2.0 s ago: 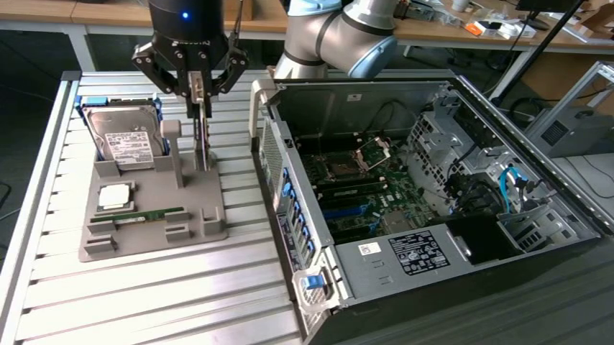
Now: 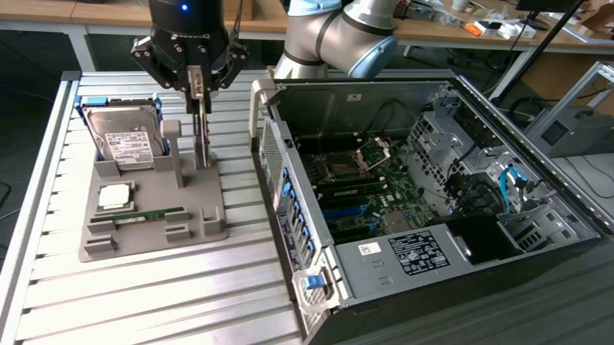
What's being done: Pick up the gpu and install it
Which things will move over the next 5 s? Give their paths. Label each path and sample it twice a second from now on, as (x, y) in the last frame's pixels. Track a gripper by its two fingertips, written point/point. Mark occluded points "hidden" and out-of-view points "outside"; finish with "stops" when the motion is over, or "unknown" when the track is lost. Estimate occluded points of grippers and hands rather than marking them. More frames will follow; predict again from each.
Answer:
graphics card: (200, 118) (199, 112) (199, 107) (199, 103) (198, 100) (198, 99) (198, 97) (198, 96) stops
gripper: (206, 108)/(192, 108) (205, 101)/(192, 102) (205, 96)/(191, 96) (205, 93)/(191, 93) (205, 91)/(190, 91) (204, 89)/(190, 89) (204, 88)/(190, 88) (204, 86)/(190, 86) stops

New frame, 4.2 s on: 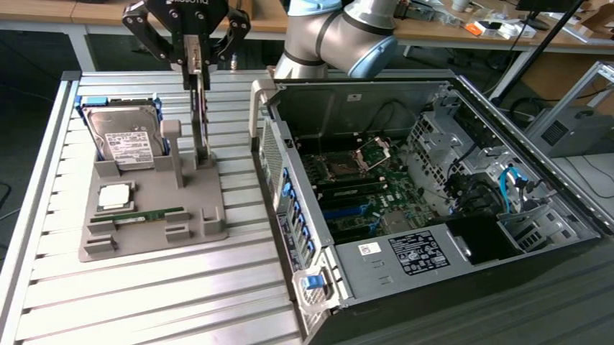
graphics card: (198, 94) (197, 92) (197, 90) (197, 89) (197, 87) (196, 85) (196, 83) (196, 81) stops
gripper: (204, 84)/(190, 84) (204, 82)/(190, 82) (204, 80)/(189, 80) (204, 79)/(189, 79) (204, 77)/(189, 77) (204, 75)/(189, 75) (203, 73)/(189, 73) (203, 71)/(188, 71) stops

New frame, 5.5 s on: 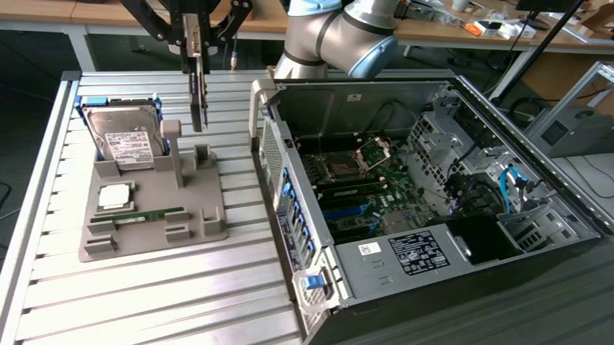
graphics card: (196, 78) (198, 78) (200, 79) (203, 79) (205, 79) (208, 79) (214, 79) (218, 79) (222, 79) (225, 79) (228, 79)
gripper: (204, 68)/(189, 68) (206, 68)/(191, 68) (208, 69)/(193, 68) (210, 69)/(195, 69) (212, 69)/(197, 69) (214, 69)/(200, 69) (220, 69)/(205, 69) (225, 69)/(210, 69) (228, 69)/(214, 69) (231, 69)/(217, 69) (233, 69)/(219, 69)

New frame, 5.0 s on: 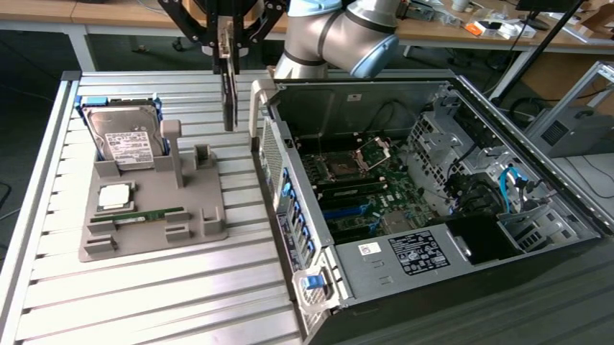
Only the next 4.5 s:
graphics card: (228, 79) (231, 79) (234, 79) (237, 79) (239, 79) (241, 79) (243, 79) (246, 79) stops
gripper: (233, 69)/(219, 69) (236, 69)/(222, 69) (239, 69)/(225, 69) (241, 69)/(227, 68) (243, 69)/(229, 68) (245, 69)/(231, 68) (247, 69)/(233, 68) (249, 69)/(235, 68) (252, 69)/(238, 68) (254, 69)/(240, 68)

